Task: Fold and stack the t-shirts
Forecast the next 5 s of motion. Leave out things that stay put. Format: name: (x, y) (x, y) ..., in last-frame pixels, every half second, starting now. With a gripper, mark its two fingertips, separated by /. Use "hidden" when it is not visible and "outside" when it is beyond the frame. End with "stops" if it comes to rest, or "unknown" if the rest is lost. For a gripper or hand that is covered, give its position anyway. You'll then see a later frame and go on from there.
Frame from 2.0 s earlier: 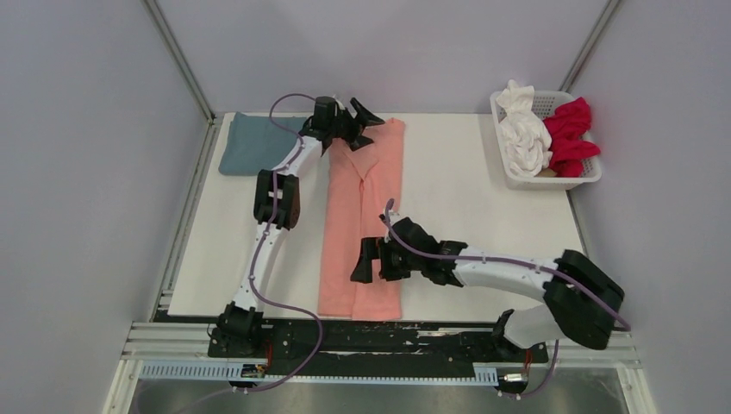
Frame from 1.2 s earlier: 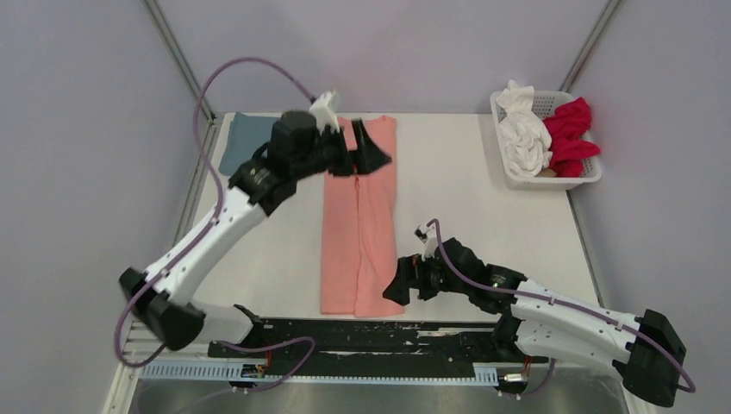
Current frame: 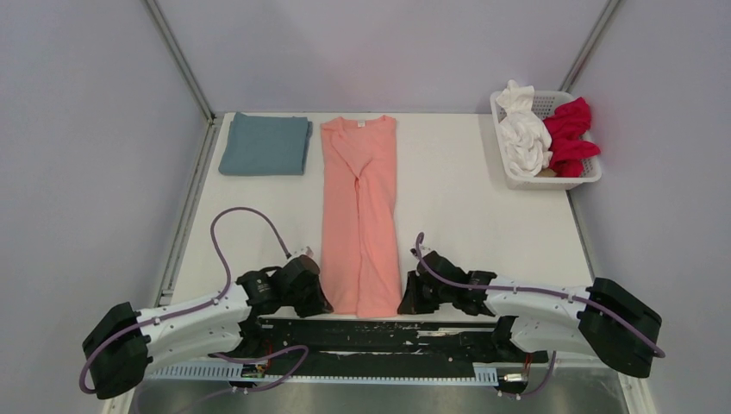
salmon pink t-shirt: (360, 217) (361, 222) (360, 203) (360, 188) (360, 186) (360, 186) (360, 186) (360, 186) (360, 186) (368, 220) (374, 224)
robot's left gripper: (331, 309)/(331, 309) (333, 317)/(333, 317) (333, 261)/(333, 261) (330, 206)/(330, 206) (330, 200)/(331, 199) (315, 196)/(339, 182) (308, 256)/(331, 243) (320, 252)/(334, 244) (330, 244)/(330, 244) (328, 281)/(328, 281) (330, 281)/(330, 281)
robot's right gripper: (398, 312)/(399, 312) (402, 319)/(403, 319) (390, 262)/(390, 262) (386, 204)/(386, 204) (389, 192)/(390, 192) (384, 186)/(411, 189) (393, 244)/(411, 247) (388, 243)/(399, 245) (391, 244)/(392, 245) (403, 281)/(404, 281) (409, 293)/(410, 293)

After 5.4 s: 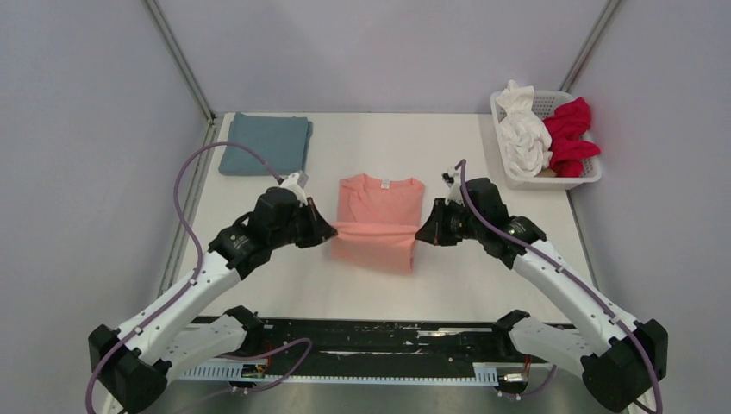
salmon pink t-shirt: (378, 223) (377, 219) (377, 216) (376, 211) (376, 207) (376, 210) (377, 209) (379, 207) stops
robot's left gripper: (335, 231)/(335, 231) (340, 190)/(340, 190) (347, 180)/(347, 180) (348, 180)/(349, 179) (332, 174)/(355, 164) (353, 181)/(373, 171) (351, 181)/(372, 171) (342, 169)/(365, 162) (350, 230)/(372, 223) (344, 223)/(367, 218) (331, 192)/(354, 185)
robot's right gripper: (417, 236)/(418, 236) (423, 204)/(423, 204) (423, 196)/(423, 196) (420, 186)/(422, 187) (402, 173)/(425, 177) (383, 227)/(398, 232) (394, 227)/(407, 235) (385, 176)/(398, 181) (389, 172)/(401, 182) (400, 160)/(416, 170) (422, 187)/(444, 195)

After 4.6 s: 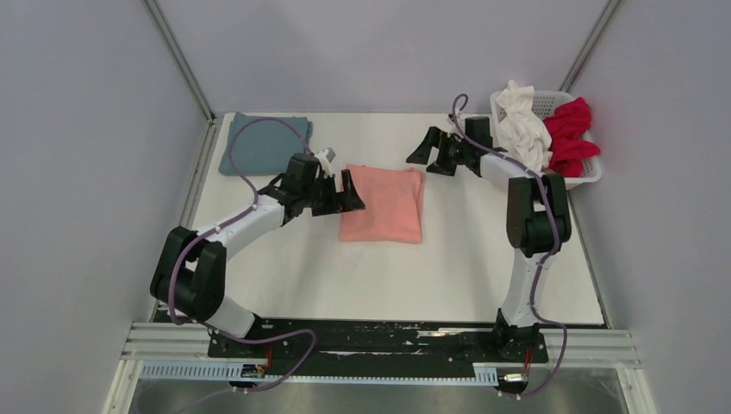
salmon pink t-shirt: (382, 205) (382, 205) (387, 205) (356, 183) (316, 158) (292, 138) (288, 125) (280, 128) (271, 134) (266, 137) (264, 138)
robot's left gripper: (338, 209)/(363, 205) (335, 197)/(356, 191) (360, 195)/(363, 194) (351, 178)/(351, 178) (298, 135)/(298, 135) (272, 105)/(272, 105) (268, 91)/(268, 91) (264, 95)/(264, 95) (247, 117)/(247, 117) (229, 124)/(250, 125) (220, 113)/(249, 106)
robot's right gripper: (408, 160)/(427, 169) (426, 188)/(449, 195) (432, 183)/(457, 189) (450, 185)/(476, 192) (457, 183)/(485, 191) (457, 186)/(486, 194) stops

